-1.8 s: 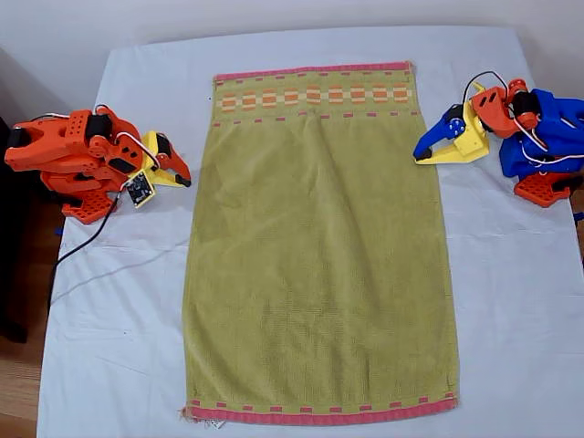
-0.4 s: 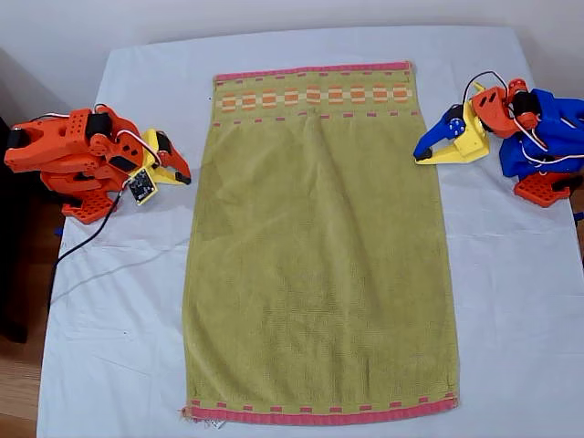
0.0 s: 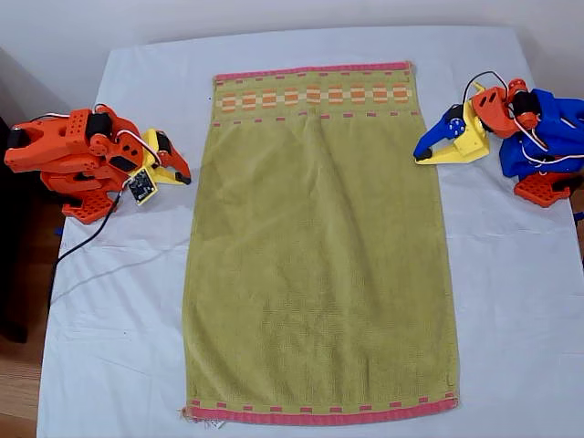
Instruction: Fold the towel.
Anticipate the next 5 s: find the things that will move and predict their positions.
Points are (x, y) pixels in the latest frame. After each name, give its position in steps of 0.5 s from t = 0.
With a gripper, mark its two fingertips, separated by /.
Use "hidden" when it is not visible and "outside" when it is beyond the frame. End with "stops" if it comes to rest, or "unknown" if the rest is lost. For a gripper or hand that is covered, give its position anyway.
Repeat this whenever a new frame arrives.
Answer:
left gripper: (188, 183)/(191, 180) (182, 176)/(185, 172) (184, 156)/(188, 152) (192, 122)/(196, 118) (199, 88)/(203, 84) (206, 54)/(211, 49) (190, 71)/(194, 45) (191, 79)/(194, 45) (205, 84)/(206, 51) (220, 100)/(219, 66) (230, 103)/(229, 72)
right gripper: (416, 162)/(415, 157) (423, 162)/(422, 157) (442, 162)/(437, 156) (417, 125)/(413, 119) (392, 88)/(390, 81) (367, 51)/(366, 44) (370, 60)/(369, 42) (373, 66)/(372, 40) (376, 72)/(373, 40) (379, 80)/(373, 47) (372, 80)/(365, 46)

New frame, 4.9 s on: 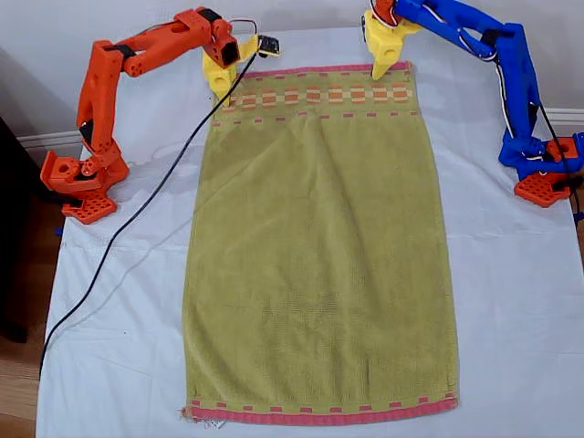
left gripper: (227, 108)/(227, 75) (239, 87)/(234, 59) (221, 83)/(220, 54) (217, 86)/(217, 57) (227, 94)/(226, 66) (229, 95)/(228, 70) (224, 92)/(223, 72) (216, 91)/(216, 77) (216, 89)/(216, 78) stops
right gripper: (374, 79)/(367, 46) (364, 81)/(357, 48) (360, 82)/(353, 49) (359, 84)/(352, 52) (359, 86)/(351, 53) (361, 93)/(351, 61) (361, 99)/(350, 68) (361, 101)/(350, 71) (362, 100)/(350, 70) (368, 89)/(356, 60) (382, 72)/(374, 45)

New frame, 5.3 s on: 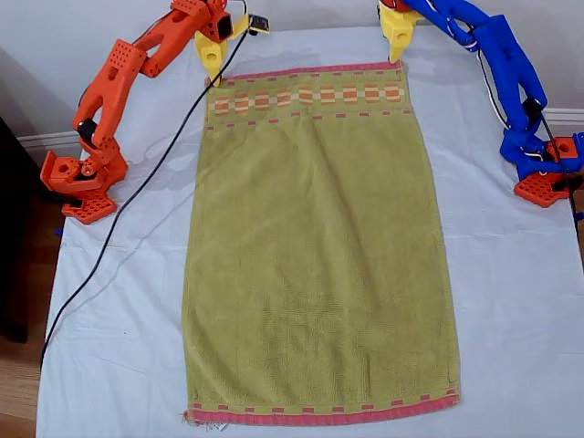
green towel with pink trim: (318, 249) (318, 249) (318, 249) (318, 249) (317, 248) (316, 243) (316, 243) (316, 258) (317, 287) (318, 298) (319, 306)
left gripper: (217, 87)/(217, 78) (217, 87)/(217, 78) (217, 87)/(217, 78) (217, 86)/(217, 78) (216, 80)/(218, 72) (213, 64)/(218, 57) (201, 80)/(207, 72) (184, 126)/(191, 117) (169, 192)/(176, 183) (173, 247)/(181, 239) (176, 289)/(185, 281)
right gripper: (392, 64)/(386, 38) (392, 79)/(389, 53) (393, 82)/(390, 60) (393, 79)/(391, 67) (391, 78)/(388, 70) (385, 72)/(383, 63) (391, 77)/(391, 67) (401, 109)/(403, 97) (414, 160)/(414, 146) (424, 215)/(422, 201) (427, 261)/(423, 246)

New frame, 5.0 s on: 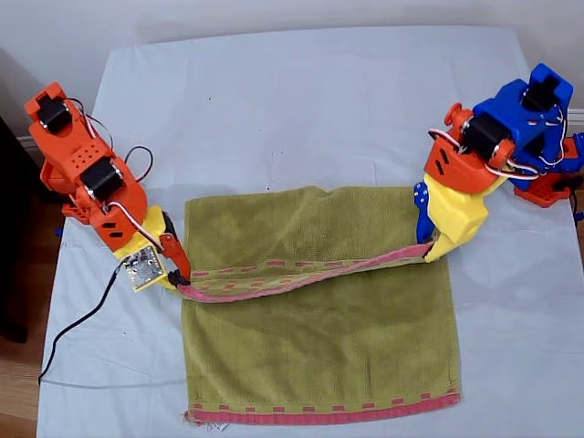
left gripper: (176, 289)/(185, 281) (186, 314)/(195, 306) (195, 339)/(205, 332) (204, 364)/(214, 357) (200, 368)/(223, 356) (195, 371)/(231, 355) (186, 363)/(223, 348) (171, 333)/(195, 326) (170, 285)/(182, 280) (166, 249)/(185, 235) (172, 240)/(199, 206)
right gripper: (427, 261)/(423, 246) (434, 294)/(425, 273) (440, 327)/(426, 301) (447, 360)/(427, 328) (443, 360)/(423, 327) (439, 359)/(419, 325) (433, 355)/(414, 323) (424, 339)/(409, 312) (417, 288)/(409, 273) (416, 243)/(405, 223) (424, 224)/(408, 184)

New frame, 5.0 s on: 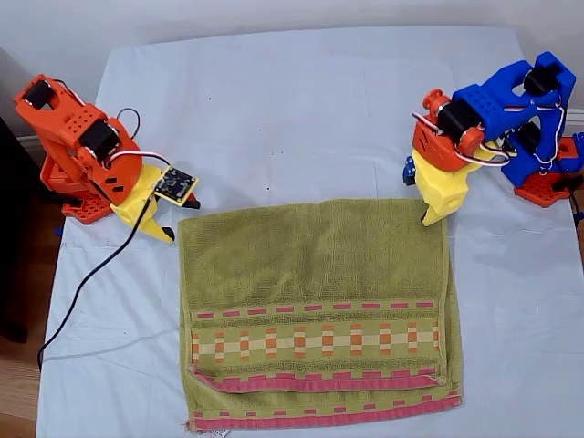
green towel with pink trim: (318, 313) (318, 313) (318, 313) (318, 313) (318, 313) (318, 313) (318, 314) (315, 316) (312, 319) (314, 334) (318, 353)
left gripper: (172, 240)/(199, 206) (185, 237)/(197, 197) (189, 237)/(195, 197) (190, 239)/(193, 199) (191, 241)/(192, 202) (193, 243)/(194, 208) (196, 242)/(198, 215) (184, 245)/(186, 224) (172, 248)/(174, 232) (179, 288)/(182, 276) (190, 338)/(195, 328)
right gripper: (424, 224)/(408, 184) (450, 206)/(438, 172) (449, 213)/(440, 178) (441, 225)/(436, 187) (433, 235)/(431, 196) (429, 236)/(426, 203) (427, 238)/(425, 213) (425, 240)/(422, 220) (423, 242)/(419, 228) (422, 276)/(418, 258) (422, 318)/(419, 295)

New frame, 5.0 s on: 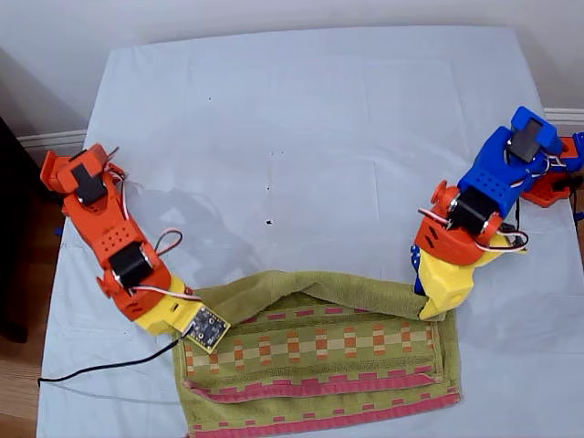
green towel with pink trim: (318, 353) (316, 360) (315, 366) (314, 370) (315, 370) (315, 370) (315, 370) (308, 373) stops
left gripper: (190, 338)/(195, 328) (185, 356)/(191, 347) (180, 374)/(187, 365) (177, 387)/(188, 375) (178, 391)/(196, 373) (178, 398)/(223, 350) (182, 400)/(233, 357) (201, 392)/(255, 341) (200, 369)/(235, 350) (214, 309)/(221, 306) (213, 292)/(219, 288)
right gripper: (422, 318)/(419, 295) (428, 341)/(426, 318) (435, 364)/(432, 341) (442, 383)/(435, 356) (448, 396)/(431, 359) (446, 388)/(419, 332) (442, 369)/(415, 312) (428, 344)/(397, 286) (418, 289)/(387, 245) (405, 183)/(401, 177) (410, 96)/(406, 90)

